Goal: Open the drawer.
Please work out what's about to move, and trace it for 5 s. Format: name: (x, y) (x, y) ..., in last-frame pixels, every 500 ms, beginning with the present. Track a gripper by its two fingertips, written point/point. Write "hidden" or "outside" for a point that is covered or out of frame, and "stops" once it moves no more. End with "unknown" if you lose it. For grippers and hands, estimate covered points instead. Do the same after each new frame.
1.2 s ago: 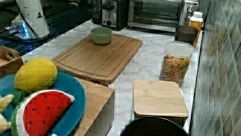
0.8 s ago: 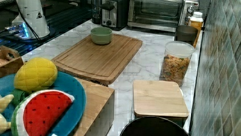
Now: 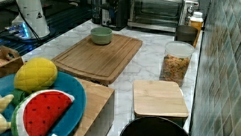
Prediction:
wooden drawer with black handle: (44, 101) (44, 101) (44, 101) (44, 101) (44, 101) (44, 101) (44, 101) (44, 101) (44, 101) (47, 98) (59, 87)
black robot gripper: (113, 24)/(128, 19) (103, 36)/(120, 30) (92, 49)/(111, 42) (81, 57)/(101, 50) (71, 62)/(91, 55) (62, 68)/(83, 61) (60, 73)/(82, 68) (58, 74)/(81, 71) (56, 72)/(81, 72) (57, 69)/(83, 71) (70, 60)/(97, 63)

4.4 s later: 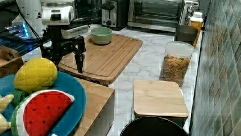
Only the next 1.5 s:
wooden drawer with black handle: (44, 101) (56, 89) (67, 79) (77, 69)
black robot gripper: (54, 71)/(80, 73) (68, 62)/(95, 65) (80, 54)/(105, 57) (90, 48)/(110, 49)

